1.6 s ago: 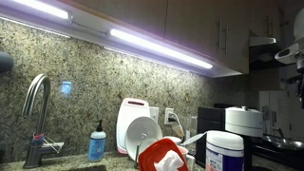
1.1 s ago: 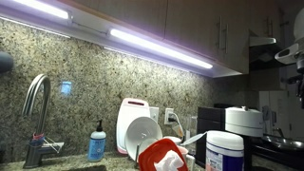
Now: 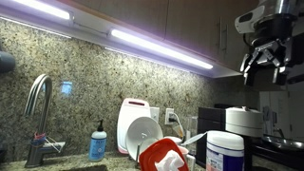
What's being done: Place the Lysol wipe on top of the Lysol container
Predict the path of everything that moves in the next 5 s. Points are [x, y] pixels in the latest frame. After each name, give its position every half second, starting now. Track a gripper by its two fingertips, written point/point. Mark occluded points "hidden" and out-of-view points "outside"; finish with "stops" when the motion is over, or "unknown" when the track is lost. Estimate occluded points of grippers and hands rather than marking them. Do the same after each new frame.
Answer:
gripper: [248, 85]/[276, 84] [219, 88]/[244, 89] [206, 106]/[230, 111] [199, 114]/[223, 121] [177, 133]/[201, 149] [166, 147]/[185, 164] [164, 146]/[181, 163] [167, 148]/[181, 164] [166, 157]/outside [166, 159]/[171, 166] [164, 158]/[164, 158]

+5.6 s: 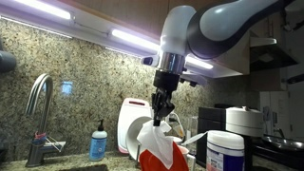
white Lysol wipe: [156, 141] [181, 138] [205, 136] [221, 135] [220, 138] [218, 142] [218, 139] [219, 133] [219, 133] [219, 133] [220, 130]
gripper: [156, 125]/[156, 125] [170, 111]/[170, 111] [203, 113]/[203, 113] [234, 119]/[234, 119] [241, 126]/[242, 126] [217, 130]/[217, 130] [214, 128]/[214, 129] [220, 118]/[220, 118] [220, 119]/[220, 119] [215, 121]/[215, 121] [220, 119]/[220, 119]

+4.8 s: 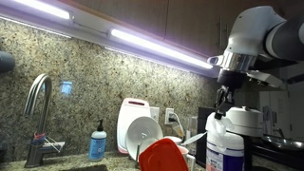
white Lysol wipe: [219, 128] [220, 132] [221, 135] [220, 136] [219, 136] [217, 135] [216, 135] [216, 135] [217, 135] stops
Lysol wipes container: [225, 154] [225, 154] [225, 154] [224, 154] [223, 154] [221, 154] [219, 153] [219, 153] [220, 153] stops
gripper: [217, 118]/[217, 118] [224, 123]/[224, 123] [226, 134]/[226, 134] [221, 142]/[221, 142] [217, 142]/[217, 142] [216, 138]/[217, 142] [216, 135]/[217, 142] [216, 133]/[218, 140] [215, 136]/[217, 141] [218, 137]/[221, 142] [220, 136]/[223, 140]

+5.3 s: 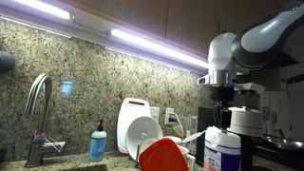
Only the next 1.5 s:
gripper: [219, 134]/[223, 138] [218, 125]/[220, 129] [220, 111]/[222, 114] [227, 107]/[229, 110]

